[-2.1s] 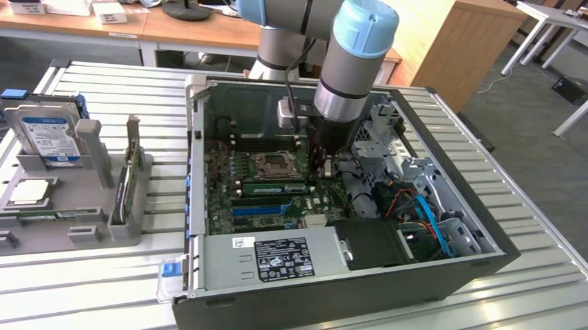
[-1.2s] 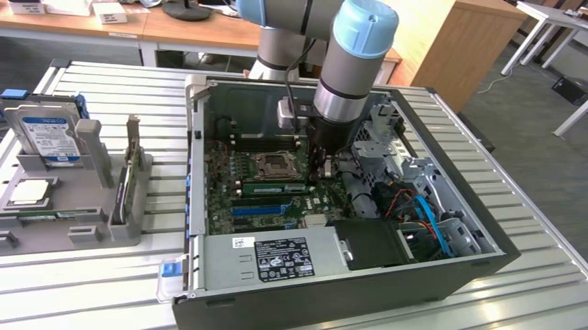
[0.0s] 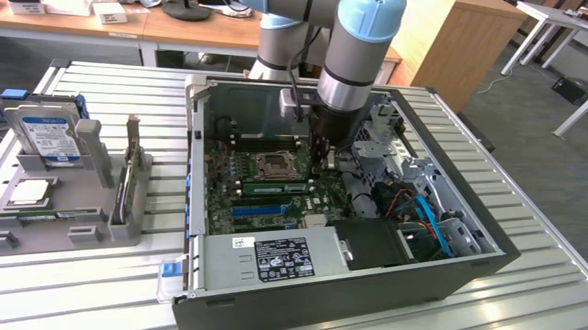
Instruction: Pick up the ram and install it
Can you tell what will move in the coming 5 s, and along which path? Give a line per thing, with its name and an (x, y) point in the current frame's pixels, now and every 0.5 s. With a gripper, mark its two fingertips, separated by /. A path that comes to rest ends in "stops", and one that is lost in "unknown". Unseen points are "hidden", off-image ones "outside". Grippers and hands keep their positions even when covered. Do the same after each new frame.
black robot gripper: (316, 173)/(316, 170) (317, 172)/(317, 168) (315, 171)/(315, 167) (307, 172)/(307, 168) (296, 176)/(296, 172) (288, 177)/(288, 174) (280, 178)/(280, 174) (274, 178)/(274, 175) (270, 179)/(270, 175) stops

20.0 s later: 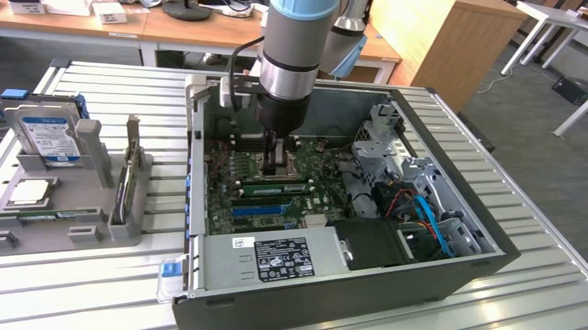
black robot gripper: (269, 175)/(269, 171) (272, 175)/(272, 171) (277, 174)/(277, 171) (283, 174)/(283, 171) (287, 174)/(287, 171) stops

